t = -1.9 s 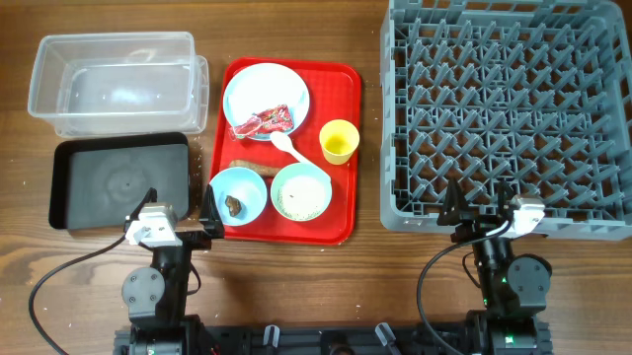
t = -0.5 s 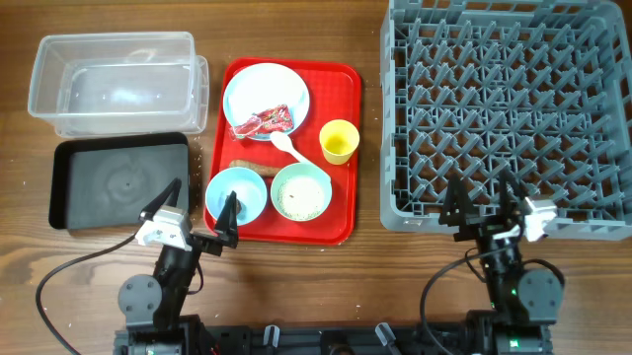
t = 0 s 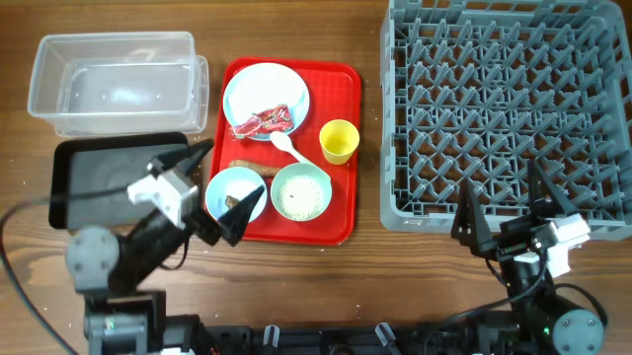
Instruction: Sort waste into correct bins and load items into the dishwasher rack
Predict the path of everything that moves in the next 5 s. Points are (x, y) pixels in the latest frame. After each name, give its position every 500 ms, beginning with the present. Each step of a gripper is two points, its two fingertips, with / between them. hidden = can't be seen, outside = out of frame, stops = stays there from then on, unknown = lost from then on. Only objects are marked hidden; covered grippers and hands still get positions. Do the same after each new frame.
red wrapper: (263, 122) (263, 122) (263, 122) (263, 122) (260, 118) (224, 97) (145, 91) (122, 88) stops
crumpled white napkin: (269, 94) (269, 94) (269, 94) (269, 94) (269, 96) (230, 109) (119, 99) (87, 97) stops
yellow cup: (339, 141) (339, 141) (339, 141) (339, 141) (339, 141) (339, 141) (339, 141) (339, 141) (333, 128) (323, 107) (313, 86)
robot's left gripper: (214, 140)/(260, 185) (227, 96)/(271, 129) (238, 78)/(282, 90) (245, 92)/(284, 109) (269, 106)/(269, 106) (217, 31)/(217, 31) (83, 67)/(121, 40) (196, 71)/(244, 65) (317, 120)/(353, 135) (325, 133)/(334, 137) (307, 92)/(307, 92)
robot's right gripper: (465, 181)/(528, 161) (437, 124)/(489, 104) (411, 103)/(451, 103) (410, 104)/(449, 105) (410, 104)/(449, 105) (410, 103)/(449, 104) (410, 103)/(449, 104) (410, 103)/(449, 104) (410, 104)/(449, 105) (410, 104)/(449, 106) (385, 89)/(413, 82)

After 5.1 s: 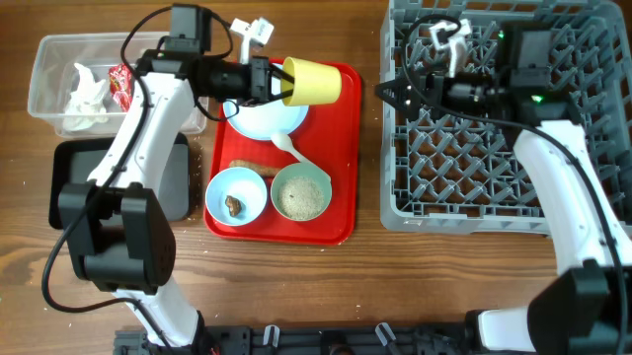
yellow cup: (311, 82) (338, 93) (340, 88) (418, 101) (462, 181) (447, 191) (441, 195) stops
green bowl: (301, 191) (301, 191) (301, 191) (301, 191) (301, 191) (301, 191) (301, 191) (301, 191) (301, 191) (289, 176) (228, 162)
white rice: (301, 196) (301, 196) (301, 196) (301, 196) (301, 196) (301, 196) (301, 196) (301, 196) (301, 196) (289, 183) (226, 173)
robot's left gripper: (304, 87)/(304, 87) (336, 99)/(336, 99) (334, 100)/(337, 97) (312, 106)/(336, 108) (292, 102)/(320, 106) (291, 103)/(320, 107) (248, 128)/(273, 124) (308, 165)/(334, 169) (328, 202)/(329, 202) (328, 179)/(329, 179) (222, 148)/(222, 148)
robot's right gripper: (374, 91)/(393, 79) (340, 113)/(337, 91) (344, 105)/(343, 88) (419, 107)/(440, 115) (451, 176)/(484, 184) (433, 176)/(476, 185) (388, 99)/(434, 103) (402, 87)/(451, 95) (429, 83)/(477, 97) stops

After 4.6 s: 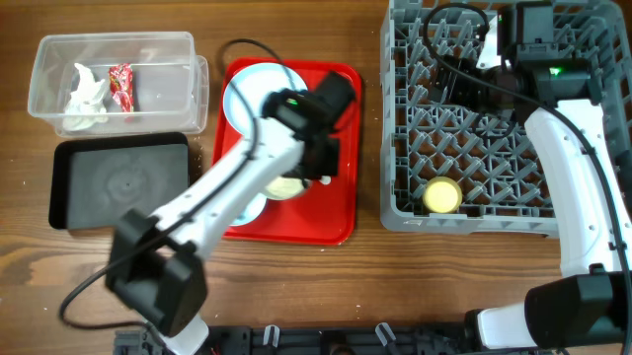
green bowl: (285, 172) (214, 160) (156, 151) (144, 148) (128, 144) (153, 141) (223, 113) (255, 101) stops
white rice: (285, 179) (211, 171) (151, 167) (146, 178) (140, 186) stops
light blue bowl: (237, 196) (237, 196) (237, 196) (237, 196) (237, 196) (237, 196) (237, 196) (237, 196) (237, 196) (236, 195) (200, 180)
brown food scrap: hidden hidden (233, 205) (233, 205) (233, 205) (233, 205) (233, 205) (233, 205) (233, 205) (231, 205) (195, 189)
robot's left gripper: (316, 171)/(316, 171) (205, 144)/(205, 144) (179, 134)/(179, 133) (142, 133)/(142, 133) (108, 126)/(108, 126) (117, 125)/(117, 125) (263, 120)/(263, 120) (278, 115)/(283, 117) (240, 144)/(271, 142) (264, 201)/(266, 201) (225, 159)/(226, 159)
robot's right gripper: (429, 83)/(477, 97) (429, 87)/(478, 101) (429, 91)/(478, 105) stops

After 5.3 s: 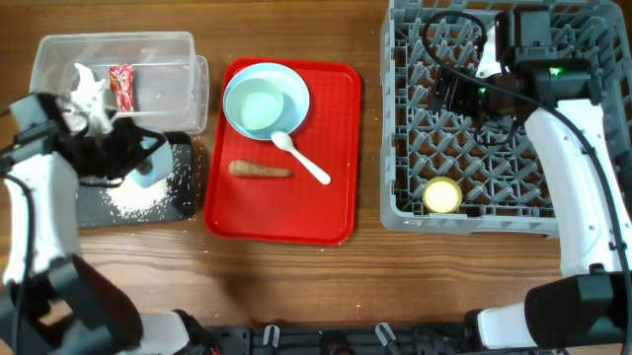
light blue bowl: (148, 158) (146, 139) (208, 157) (271, 175) (288, 189) (291, 191) (290, 190) (289, 189) (290, 192) (290, 203) (289, 205)
brown food scrap: (144, 166) hidden hidden (131, 184) (131, 184) hidden hidden (131, 184) stops
carrot: (259, 170) (259, 170) (259, 170) (259, 170) (259, 170) (259, 170) (259, 170) hidden hidden (223, 163) (194, 173)
robot's left gripper: (165, 138)/(165, 138) (143, 123)/(142, 122) (124, 126)/(124, 126) (297, 175)/(297, 175) (308, 202)/(330, 211) (255, 153)/(280, 146) (251, 163)/(270, 153) (249, 163)/(266, 151) (249, 177)/(261, 162) (241, 171)/(244, 167) (118, 178)/(120, 172)

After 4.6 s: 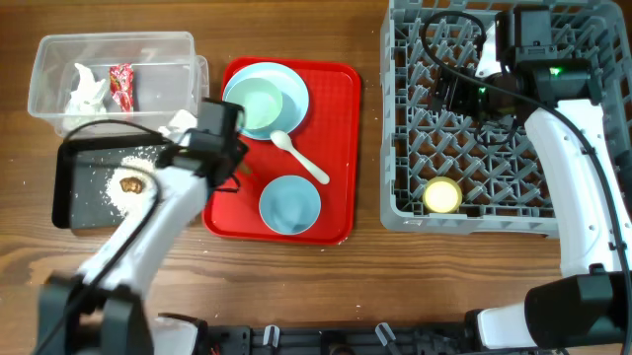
light blue bowl: (289, 205) (289, 205) (289, 205) (286, 203) (279, 197) (287, 175) (301, 149) (315, 128) (326, 111) hidden (436, 25)
carrot: (223, 163) (187, 175) (150, 188) (128, 195) (128, 195) hidden hidden hidden (128, 195) stops
robot's left gripper: (224, 158)/(227, 154) (120, 188)/(123, 178) (178, 148)/(197, 133) (266, 191)/(285, 193) (258, 166)/(279, 168) (260, 186)/(260, 186) (273, 159)/(273, 159) (297, 147)/(297, 147) (305, 117)/(305, 117) (256, 108)/(303, 106) (255, 107)/(302, 105)
robot's right gripper: (429, 96)/(478, 109) (429, 95)/(478, 108) (429, 93)/(478, 106) (429, 94)/(478, 107) (429, 95)/(478, 108) (428, 97)/(477, 110) (363, 97)/(408, 100) (331, 103)/(371, 101) (350, 107)/(357, 107) outside outside

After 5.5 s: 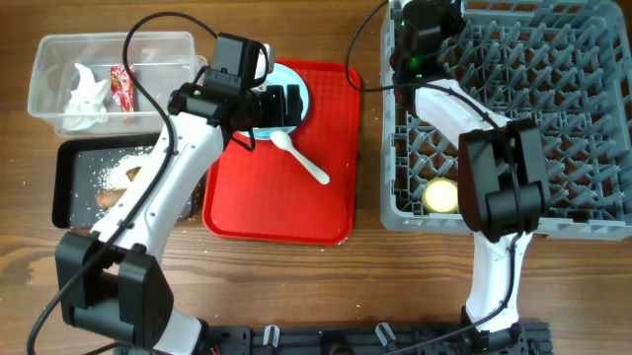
green bowl: hidden hidden hidden hidden hidden (254, 104) (254, 104) (254, 104) (263, 97) (383, 54) (475, 68)
light blue bowl: hidden (426, 41) (416, 57) (412, 54) (412, 54) hidden (412, 54) (412, 54) (412, 54) (412, 54) hidden
robot's left gripper: (255, 107)/(302, 105) (255, 107)/(302, 105) (255, 107)/(302, 105) (255, 107)/(301, 105) (255, 108)/(302, 107) (142, 138)/(184, 110) (117, 140)/(158, 107) stops
robot's right gripper: outside (421, 12)/outside (391, 11)/outside (370, 26)/(420, 12) (371, 54)/(424, 50) (310, 46)/(346, 52) (278, 79)/(300, 82) (267, 107)/(281, 108) (279, 105)/(280, 105) (423, 34)/(423, 34) (484, 68)/(485, 68)

